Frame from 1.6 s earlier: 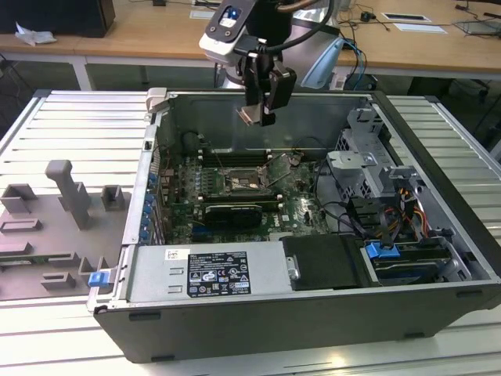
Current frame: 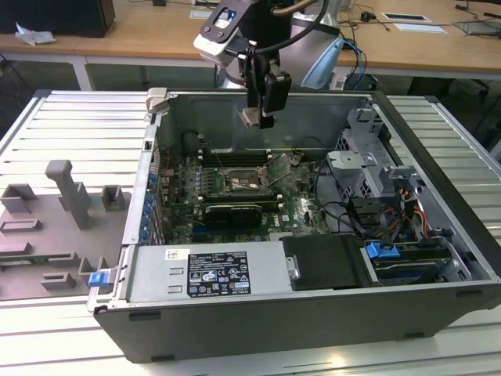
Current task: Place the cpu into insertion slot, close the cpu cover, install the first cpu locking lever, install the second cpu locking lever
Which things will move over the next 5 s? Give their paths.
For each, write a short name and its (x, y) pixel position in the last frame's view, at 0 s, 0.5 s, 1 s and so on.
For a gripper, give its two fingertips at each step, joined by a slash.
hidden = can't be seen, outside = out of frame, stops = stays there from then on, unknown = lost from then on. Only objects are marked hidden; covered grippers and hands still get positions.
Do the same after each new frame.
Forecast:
silver CPU chip: (255, 117) (255, 118) (255, 121) (255, 123) (255, 124) (255, 127) (256, 132) (255, 138) (254, 144) (252, 149) (250, 155)
gripper: (265, 130)/(255, 113) (265, 132)/(255, 115) (264, 134)/(255, 117) (264, 136)/(255, 119) (263, 138)/(256, 121) (262, 141)/(257, 124) (261, 147)/(256, 130) (260, 154)/(255, 137) (258, 160)/(253, 143) (255, 165)/(250, 148) (254, 169)/(249, 152)

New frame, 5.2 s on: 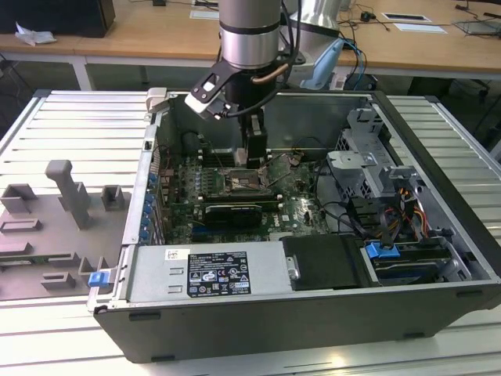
silver CPU chip: (250, 157) (249, 160) (249, 163) (248, 165) (248, 167) (247, 169) (246, 170) (246, 171) stops
gripper: (253, 170)/(249, 153) (253, 173)/(249, 156) (252, 176)/(249, 159) (252, 178)/(248, 161) (251, 180)/(247, 163) (250, 182)/(247, 165) (249, 183)/(246, 166) (248, 183)/(245, 167) stops

